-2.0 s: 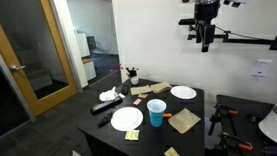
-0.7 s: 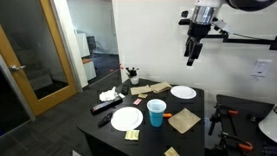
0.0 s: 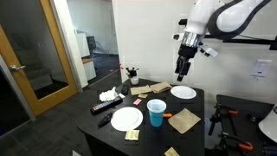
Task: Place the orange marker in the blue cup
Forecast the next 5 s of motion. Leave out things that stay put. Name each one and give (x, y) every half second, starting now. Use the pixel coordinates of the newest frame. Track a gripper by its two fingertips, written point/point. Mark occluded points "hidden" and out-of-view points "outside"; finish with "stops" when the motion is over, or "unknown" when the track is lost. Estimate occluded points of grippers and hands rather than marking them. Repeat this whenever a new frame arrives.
gripper: (176, 73)/(179, 80) (169, 83)/(172, 91) (169, 89)/(172, 97) (169, 91)/(174, 99) (169, 94)/(173, 103) (170, 98)/(175, 108) (169, 103)/(175, 114) (166, 106)/(171, 117) (163, 107)/(168, 117) (161, 108)/(165, 118) (162, 113)/(164, 118)

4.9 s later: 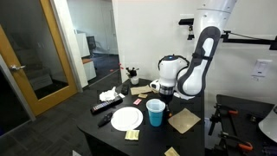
orange marker: (163, 115) (163, 106) (161, 95) (161, 85) (161, 75) (160, 71) (159, 69) (157, 74) (155, 80) (155, 82) (156, 83)
gripper: (162, 112)/(164, 118) (162, 111)/(163, 114) (163, 95)/(163, 97) (162, 85)/(162, 87) (162, 76)/(163, 78) (161, 70)/(162, 71) (159, 68)/(161, 70) (158, 72)/(161, 74) (156, 78)/(160, 80) stops

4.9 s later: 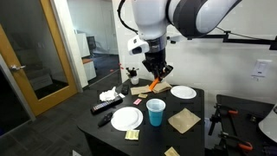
orange marker: (155, 82) (157, 84) (157, 86) (154, 88) (153, 90) (154, 91) hidden hidden hidden hidden hidden
gripper: (156, 79)/(160, 80) (157, 79)/(161, 80) (156, 81)/(159, 82) (152, 83)/(156, 84) (150, 85)/(154, 85) (152, 84)/(156, 85) (156, 89)/(159, 90) (157, 92)/(161, 93) (157, 94)/(161, 94) (156, 94)/(160, 95) (155, 95)/(159, 96)

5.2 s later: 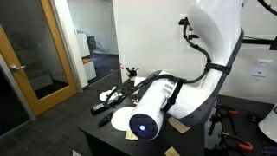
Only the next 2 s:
gripper: (155, 96)/(158, 96) (151, 97)/(160, 98) (146, 95)/(162, 97) (144, 88)/(160, 91) (143, 71)/(161, 75)

